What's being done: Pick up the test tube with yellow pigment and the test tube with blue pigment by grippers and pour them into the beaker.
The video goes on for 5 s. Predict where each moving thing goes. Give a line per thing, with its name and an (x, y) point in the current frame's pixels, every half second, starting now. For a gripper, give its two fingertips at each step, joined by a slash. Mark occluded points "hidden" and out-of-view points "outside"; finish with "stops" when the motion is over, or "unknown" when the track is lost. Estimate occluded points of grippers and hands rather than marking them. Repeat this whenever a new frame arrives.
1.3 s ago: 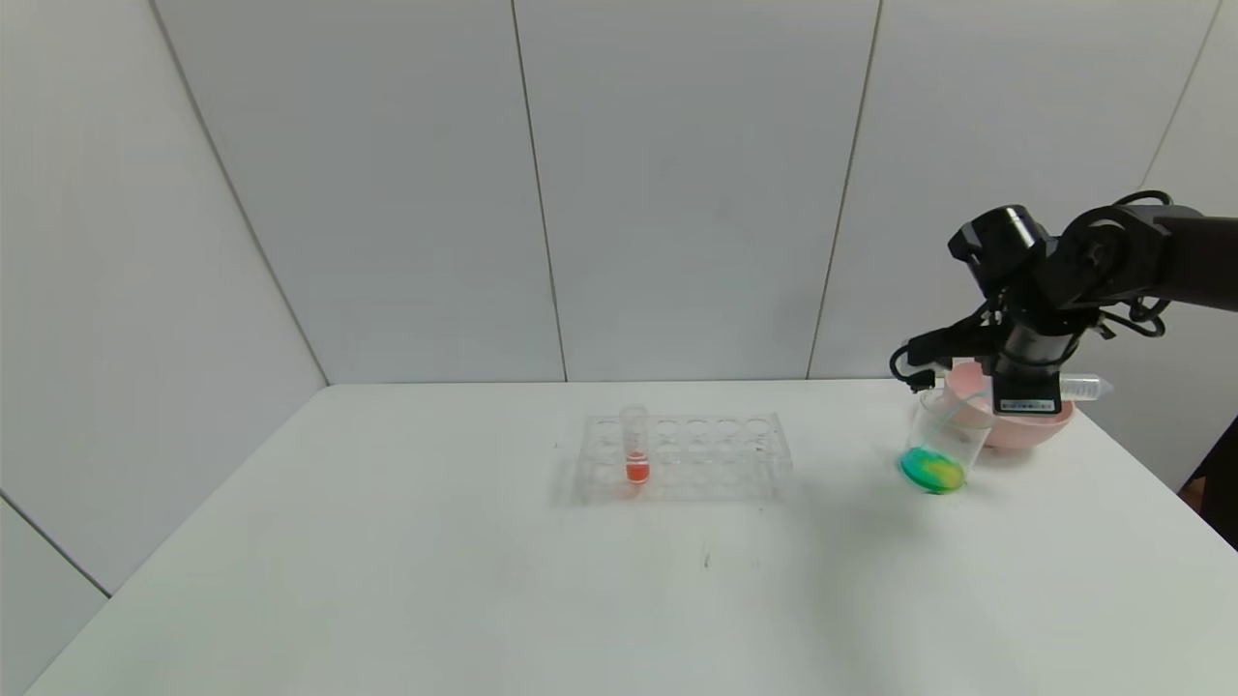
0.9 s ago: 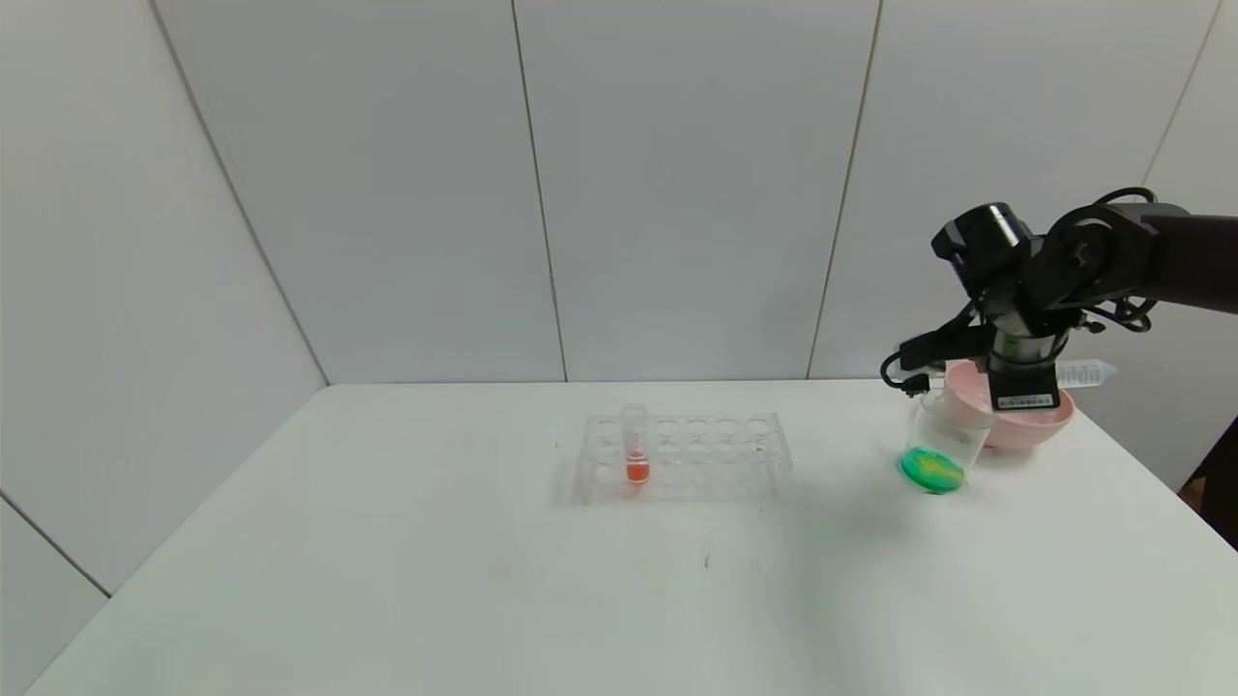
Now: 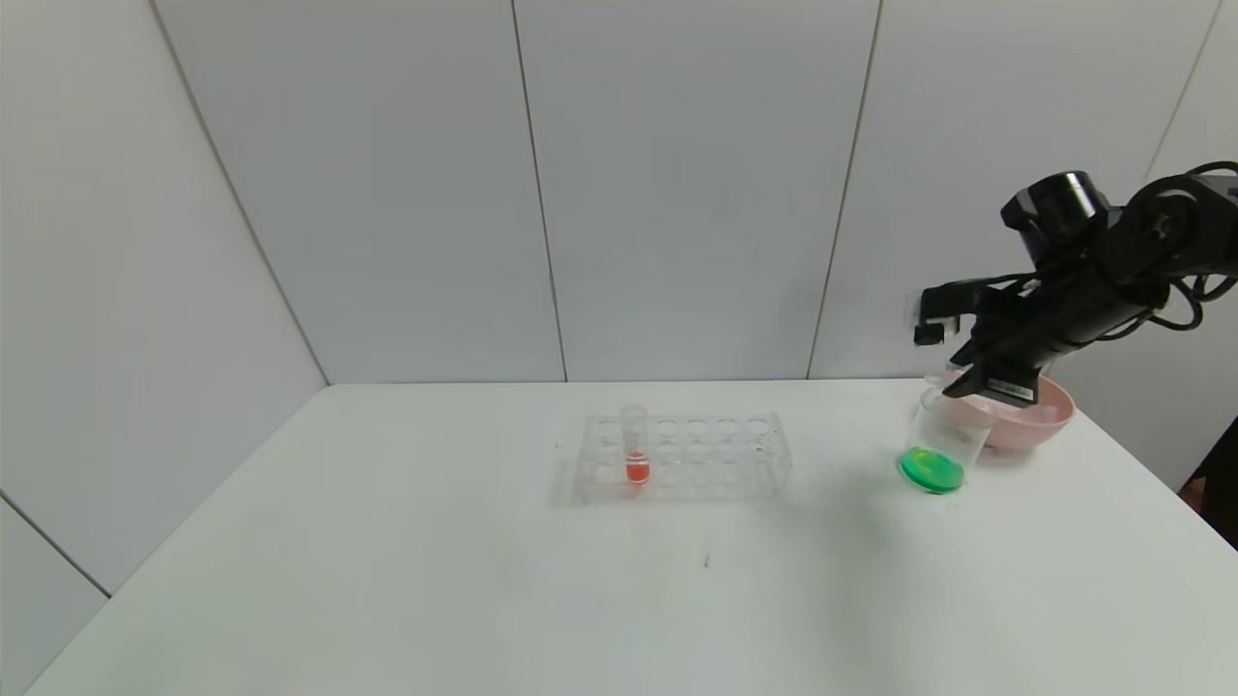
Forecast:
clear empty test tube: (983, 392) (981, 350) (1004, 323) (1077, 367) (1071, 348) (1035, 354) (1018, 378) (1024, 389) stops
robot's right gripper: (952, 386)/(954, 367) (962, 326)/(970, 312) (1004, 288)/(1018, 282) (1092, 343)/(1107, 339) (1082, 320)/(1098, 317) (1037, 328)/(1052, 327) (1015, 333)/(1051, 330) (940, 311)/(992, 308) (917, 294)/(980, 289) (1048, 266)/(1134, 259) outside

